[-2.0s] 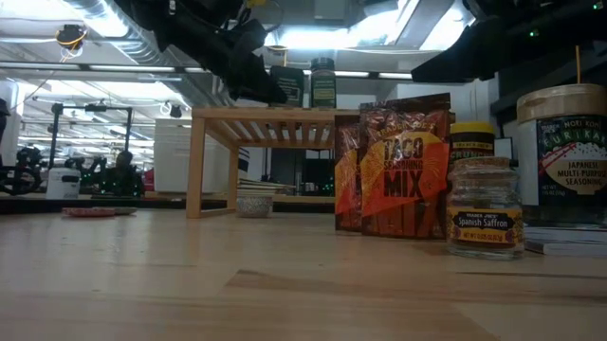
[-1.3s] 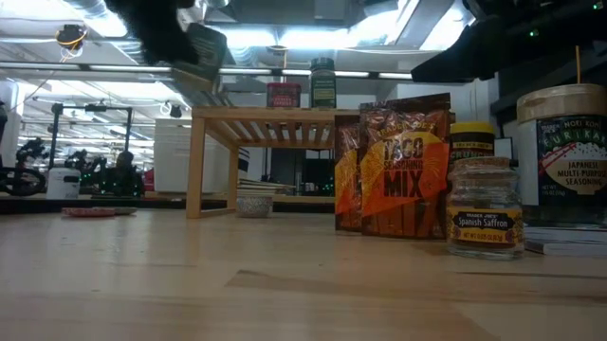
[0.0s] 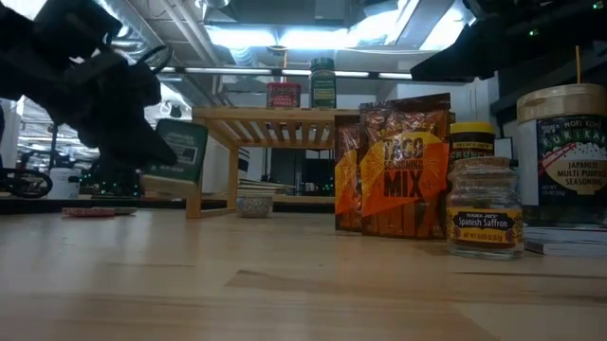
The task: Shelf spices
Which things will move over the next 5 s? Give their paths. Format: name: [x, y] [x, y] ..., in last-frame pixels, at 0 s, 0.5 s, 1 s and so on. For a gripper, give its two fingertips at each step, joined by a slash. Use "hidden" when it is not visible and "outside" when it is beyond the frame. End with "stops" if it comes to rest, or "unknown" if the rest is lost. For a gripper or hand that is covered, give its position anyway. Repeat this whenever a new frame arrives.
green black pepper tin: [175, 158] [187, 177] [202, 187] [211, 187] stops
robot's left gripper: [176, 173]/[176, 165] [193, 197]/[191, 192] [203, 204]/[201, 200] [216, 206]/[215, 201] [230, 192]/[230, 183] [257, 166]/[258, 157] [306, 104]/[312, 94] [311, 38]/[319, 27] [243, 65]/[251, 61] [236, 91]/[241, 86] [237, 92]/[241, 85]

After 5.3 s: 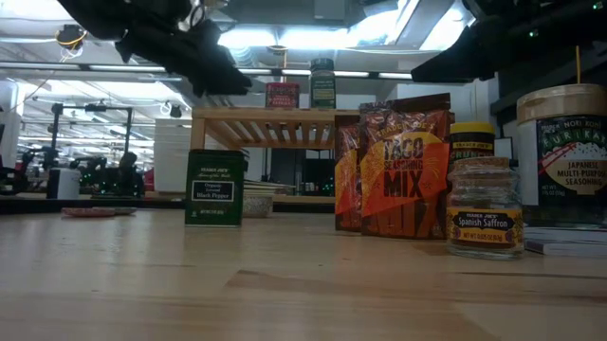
red smoked paprika tin: [283, 97] [283, 97] [283, 97] [283, 97] [284, 96] [285, 96] [281, 93] [256, 82] [231, 71] [208, 69] [190, 102]
robot's left gripper: [248, 94]/[253, 88] [254, 95]/[259, 89] [256, 89]/[262, 80] [269, 101]/[275, 90] [278, 104]/[282, 94] [282, 112]/[287, 104] [286, 105]/[289, 100] [278, 85]/[281, 78] [239, 56]/[241, 47] [210, 74]/[214, 64] [194, 106]/[199, 94]

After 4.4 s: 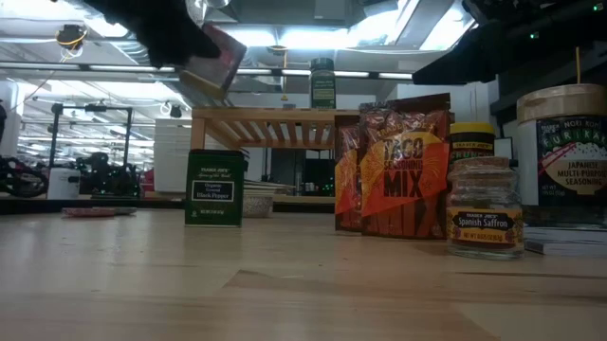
red smoked paprika tin: [211, 63] [194, 96] [183, 124] [177, 148] [171, 172] [169, 185] stops
robot's left gripper: [215, 68]/[219, 57] [196, 100]/[201, 89] [178, 129]/[183, 118] [171, 163]/[176, 154] [180, 182]/[184, 178] [176, 193]/[185, 188] [188, 174]/[196, 168] [196, 156]/[204, 150] [207, 101]/[217, 92] [254, 66]/[265, 56] [283, 71]/[290, 58]

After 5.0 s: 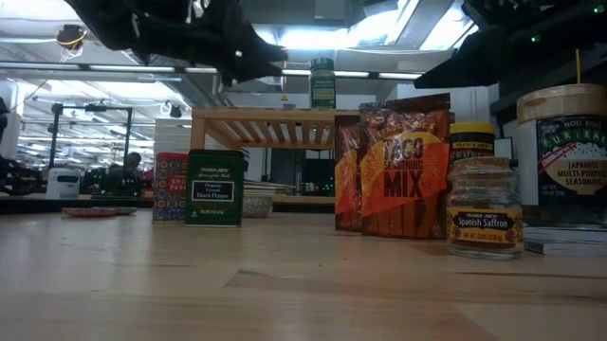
green-lidded oregano jar: [322, 84] [322, 84] [322, 84] [322, 84] [322, 84] [322, 84] [324, 83] [329, 80] [313, 61] [268, 59] [210, 80]
robot's left gripper: [283, 71]/[290, 58] [305, 79]/[311, 65] [305, 87]/[314, 68] [306, 87]/[316, 67] [325, 93]/[335, 73] [327, 98]/[342, 80] [329, 95]/[339, 83] [336, 90]/[343, 81] [323, 66]/[331, 56] [275, 62]/[286, 54] [211, 81]/[223, 76]

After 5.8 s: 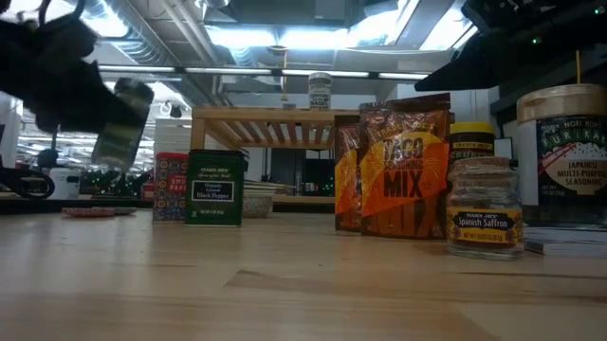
green-lidded oregano jar: [122, 125] [118, 150] [115, 168] [114, 174] stops
robot's left gripper: [135, 130]/[142, 121] [130, 158]/[135, 151] [128, 173]/[133, 167] [127, 177]/[135, 169] [136, 156]/[145, 144] [144, 126]/[153, 116] [152, 40]/[159, 24] outside outside outside outside
robot's right gripper: [414, 89]/[414, 90] [414, 89]/[414, 90] [414, 89]/[414, 90] [414, 90]/[414, 90] [414, 90]/[414, 90] [414, 89]/[414, 90] [414, 89]/[414, 90] [414, 89]/[414, 90] [403, 37]/[405, 53] [401, 6]/[422, 29] outside/[412, 27]

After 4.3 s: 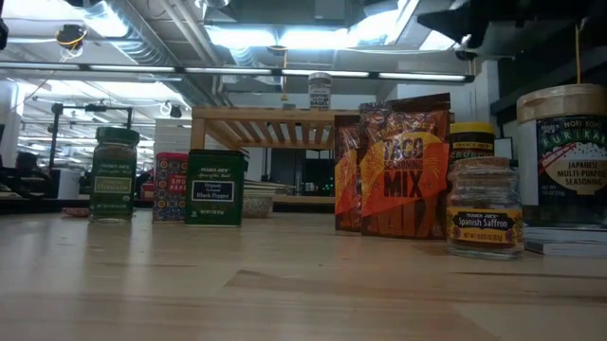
white-lidded bagel seasoning jar: [320, 92] [320, 92] [320, 92] [320, 92] [320, 92] [320, 92] [320, 92] [318, 89] [326, 67] [360, 17] hidden
robot's right gripper: outside/[416, 22] [397, 5]/[417, 32] [364, 15]/[376, 41] [327, 65]/[341, 73] [325, 78]/[339, 86] [312, 81]/[322, 93] [301, 105]/[312, 115] [302, 105]/[309, 111] [302, 60]/[308, 70] [365, 0]/[365, 15] outside/[447, 17]

